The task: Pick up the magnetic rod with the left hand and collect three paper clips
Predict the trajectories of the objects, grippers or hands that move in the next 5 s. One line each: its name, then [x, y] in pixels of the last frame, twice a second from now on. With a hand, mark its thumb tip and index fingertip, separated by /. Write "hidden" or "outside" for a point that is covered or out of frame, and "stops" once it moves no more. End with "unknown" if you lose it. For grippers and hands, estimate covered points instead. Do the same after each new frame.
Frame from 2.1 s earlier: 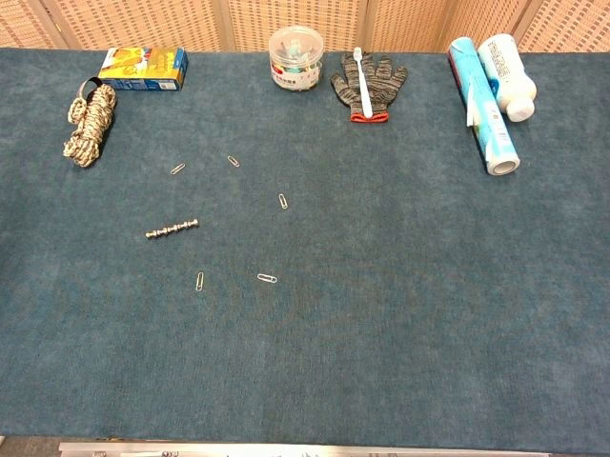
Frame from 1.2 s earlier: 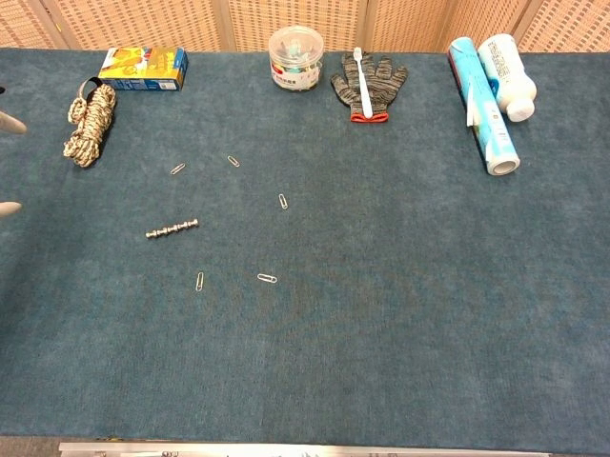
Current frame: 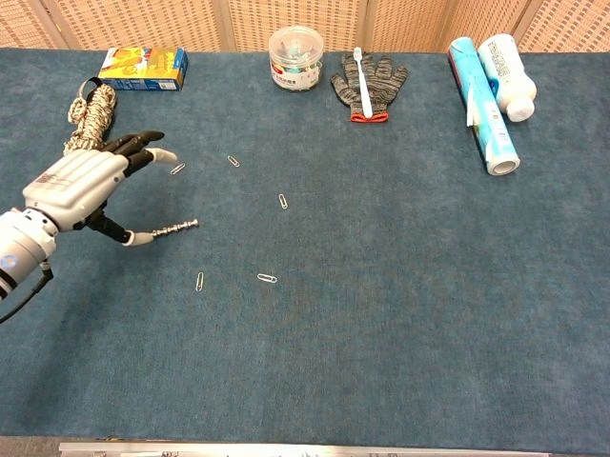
left robot hand: [152, 238]/[175, 159] [163, 238]/[186, 164] [168, 238]/[190, 168] [162, 230]/[180, 163] [156, 229]/[175, 166] [161, 230]/[180, 188] [167, 224]/[176, 205] [168, 220]/[171, 209] [166, 220]/[174, 204] [166, 224]/[177, 203] [169, 229]/[177, 208]

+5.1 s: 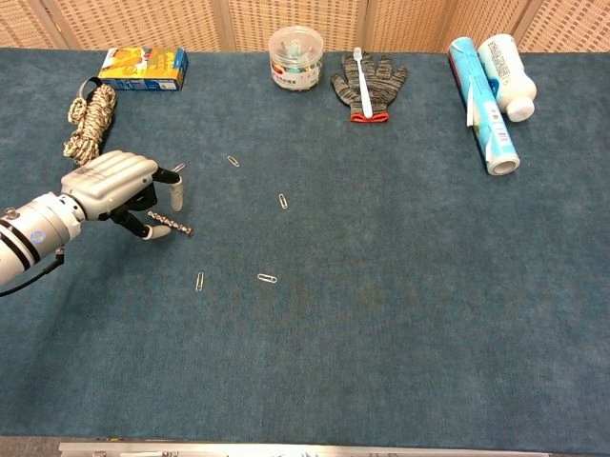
beaded metal magnetic rod: [170, 223] [170, 223] [170, 223] [170, 223] [170, 223] [170, 223] [168, 222] [163, 221] [158, 210] [156, 181] [153, 164]
left robot hand: [170, 229]/[177, 208] [167, 229]/[173, 210] [163, 226]/[167, 209] [159, 228]/[164, 211] [159, 228]/[161, 213] [159, 228]/[161, 213] [157, 226]/[158, 212] [152, 221]/[153, 210] [147, 209]/[146, 200] [145, 181]/[143, 171] [142, 164]/[139, 155]

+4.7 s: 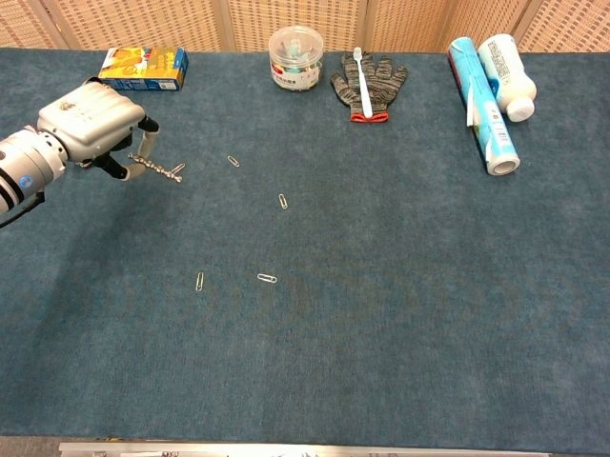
beaded metal magnetic rod: [155, 168] [151, 161] [152, 155] [158, 156] [184, 149] [203, 146] [213, 149] [222, 152] [243, 172] [255, 184] [258, 189]
silver paper clip: [177, 169] [177, 169] [177, 169] [183, 164] [210, 157] [228, 154] [236, 157] [245, 161] [267, 182] [279, 195] [278, 199]
silver paper clip: [234, 161] [234, 161] [234, 161] [234, 161] [234, 161] [234, 161] [234, 161] [241, 163] [263, 185] [275, 197] [273, 201]
left robot hand: [144, 168]/[142, 158] [140, 161]/[137, 152] [141, 155]/[137, 148] [147, 156]/[144, 148] [173, 149]/[171, 141] [193, 146]/[189, 138] [203, 148]/[199, 140] [213, 150]/[210, 142] [233, 170]/[230, 162] [246, 182]/[244, 173] [251, 187]/[248, 178]

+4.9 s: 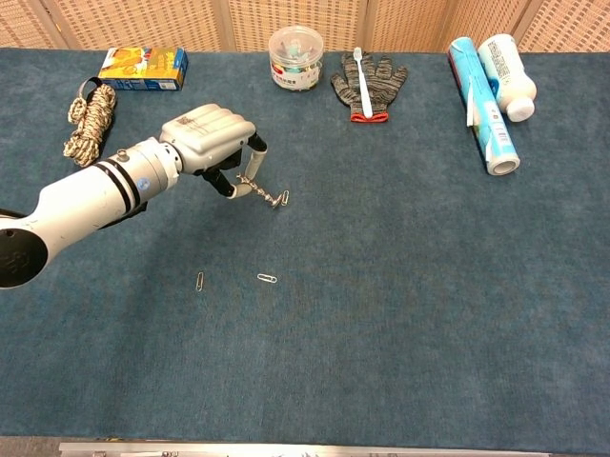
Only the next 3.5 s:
beaded metal magnetic rod: [257, 189] [259, 187] [242, 175] [189, 162] [139, 172] [120, 190] [130, 191] [130, 191]
silver paper clip: [277, 200] [279, 197] [260, 184] [208, 170] [157, 184] [121, 207] stops
silver paper clip: [273, 202] [274, 200] [256, 187] [205, 174] [154, 188] [121, 211] stops
silver paper clip: [285, 198] [284, 197] [261, 186] [207, 173] [156, 187] [120, 211] stops
left robot hand: [251, 188]/[248, 179] [253, 185]/[250, 176] [238, 174]/[234, 165] [185, 162]/[180, 153] [135, 169]/[133, 158] [105, 185]/[112, 165] [83, 172]/[88, 139] outside

